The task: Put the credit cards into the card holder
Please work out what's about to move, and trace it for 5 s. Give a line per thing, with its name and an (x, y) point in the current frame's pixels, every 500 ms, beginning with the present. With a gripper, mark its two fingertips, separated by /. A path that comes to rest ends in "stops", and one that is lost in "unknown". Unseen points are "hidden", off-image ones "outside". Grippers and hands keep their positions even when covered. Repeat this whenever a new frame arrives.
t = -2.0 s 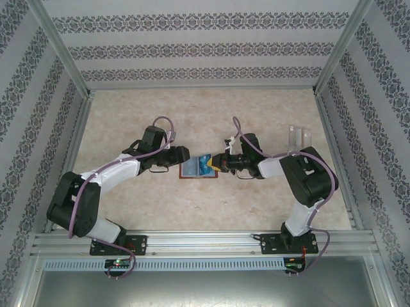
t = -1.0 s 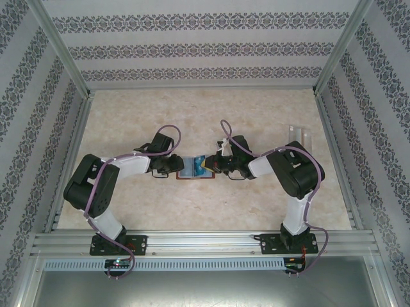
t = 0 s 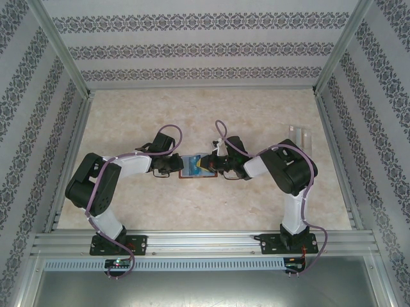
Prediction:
robot's right gripper: (198, 165)/(198, 165) (195, 165)/(197, 166) (199, 166)/(203, 168) (195, 168)/(200, 169) (192, 171)/(199, 171) (193, 167)/(200, 167) (192, 170)/(200, 170) (191, 171)/(197, 171) (196, 169)/(203, 169) (218, 173)/(228, 173) (223, 168)/(233, 169)

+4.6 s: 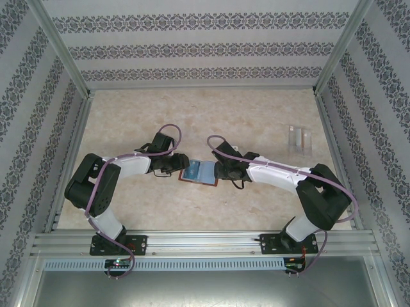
robot's left gripper: (179, 168)/(188, 165) (179, 168)/(188, 165) (180, 168)/(188, 166) (183, 170)/(190, 167) (190, 161)/(197, 157) (194, 168)/(200, 165) (196, 168)/(202, 164) (196, 168)/(202, 164) (203, 170)/(210, 168) (209, 169)/(215, 168) (212, 172)/(216, 171)
robot's right gripper: (219, 172)/(229, 172) (223, 168)/(233, 169) (224, 170)/(224, 170) (219, 171)/(219, 171) (209, 170)/(209, 170) (210, 169)/(210, 169) (214, 168)/(217, 169) (213, 166)/(218, 168) (227, 155)/(233, 159) (231, 159)/(238, 162) (233, 158)/(240, 162)

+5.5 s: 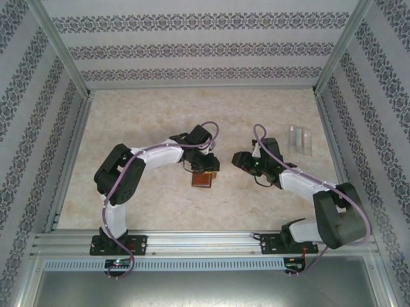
robot's right gripper: (233, 160)/(240, 163) (233, 161)/(240, 165) (233, 161)/(239, 165) (233, 161)/(239, 165) (228, 172)/(235, 174) (215, 184)/(220, 185) (206, 180)/(210, 181) (206, 183)/(210, 185) (206, 183)/(209, 184) (207, 183)/(208, 183) (210, 186)/(210, 186)

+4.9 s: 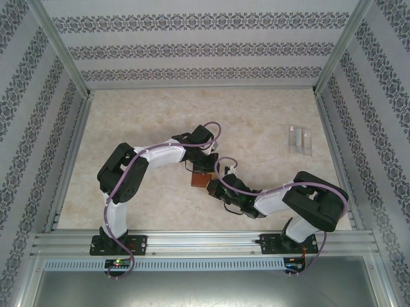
robot's left gripper: (217, 172)/(218, 172) (207, 170)/(207, 170) (203, 172)/(203, 172) (203, 174)/(204, 174) stops
robot's right gripper: (209, 185)/(209, 185) (211, 186)/(211, 186) (212, 186)/(212, 186) (212, 186)/(212, 186) (213, 185)/(213, 185) (214, 186)/(214, 186) (214, 186)/(214, 186) (215, 186)/(215, 186) (215, 186)/(215, 186) (218, 173)/(221, 175) (214, 167)/(214, 167)

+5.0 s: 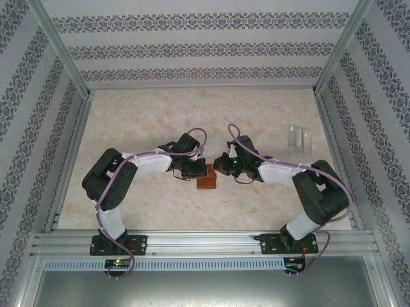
robot's right gripper: (213, 167)/(213, 167) (209, 172)/(209, 172) (210, 174)/(210, 174) (209, 174)/(209, 174) (214, 179)/(214, 179) (219, 176)/(219, 176) (214, 177)/(214, 177) (215, 173)/(215, 173) stops

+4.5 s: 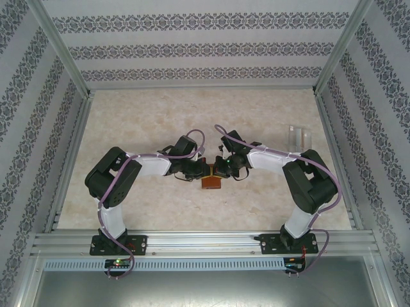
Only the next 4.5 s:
robot's left gripper: (211, 175)/(211, 175) (213, 177)/(213, 176) (213, 176)/(214, 176) (212, 177)/(215, 176) (196, 156)/(206, 155) (142, 151)/(158, 151) (122, 155)/(145, 159) (123, 148)/(145, 150) (122, 143)/(143, 144) (122, 143)/(143, 144)
robot's right gripper: (214, 175)/(214, 175) (216, 174)/(216, 174) (217, 176)/(217, 176) (219, 176)/(219, 176) (242, 142)/(249, 142) (256, 149)/(281, 147) (269, 155)/(292, 155) (265, 143)/(287, 143) (265, 138)/(287, 139) (265, 138)/(287, 139)

